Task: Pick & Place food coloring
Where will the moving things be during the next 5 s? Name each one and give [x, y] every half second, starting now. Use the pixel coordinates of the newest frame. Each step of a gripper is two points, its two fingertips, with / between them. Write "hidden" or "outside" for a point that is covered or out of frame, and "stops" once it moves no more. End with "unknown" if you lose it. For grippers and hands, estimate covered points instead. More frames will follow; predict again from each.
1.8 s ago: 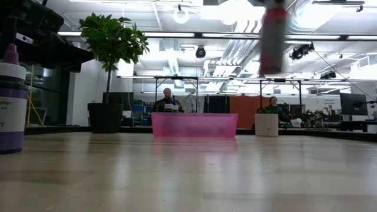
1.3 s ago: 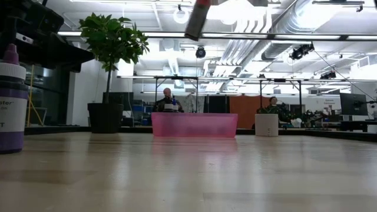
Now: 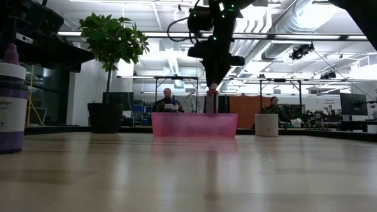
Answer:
red food coloring bottle: [212, 104] [224, 115] stops
right gripper: [209, 88]/[216, 88] [220, 104]/[228, 104] [219, 107]/[229, 107] outside outside outside outside [62, 67]/[84, 82] [44, 62]/[68, 79] [13, 54]/[40, 72] [4, 56]/[33, 73]

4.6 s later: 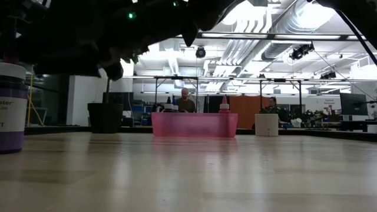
purple food coloring bottle: [9, 102] [9, 102] [4, 102] [4, 102] [8, 102] [79, 65] [147, 40] [181, 58] [199, 84] [201, 105] [202, 114]
right gripper: [7, 52]/[34, 71] [3, 57]/[33, 74] [0, 64]/[16, 78] [0, 78]/[18, 85] [4, 81]/[21, 86] [73, 52]/[85, 55] [141, 35]/[150, 35] [177, 52]/[186, 51] [194, 78]/[204, 77] [197, 99]/[207, 99] [196, 109]/[209, 108]

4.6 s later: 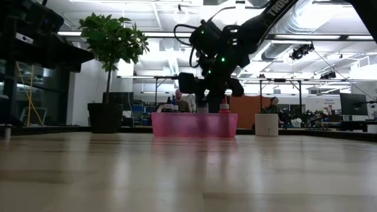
right gripper: [198, 104]/[208, 103] [195, 110]/[209, 109] [190, 109]/[208, 109] [189, 93]/[206, 94] [198, 69]/[212, 73] [238, 28]/[244, 44] [272, 4]/[269, 28] [318, 1]/[293, 10] [316, 0]/[295, 14] [311, 35]/[292, 50] [309, 55]/[291, 70]

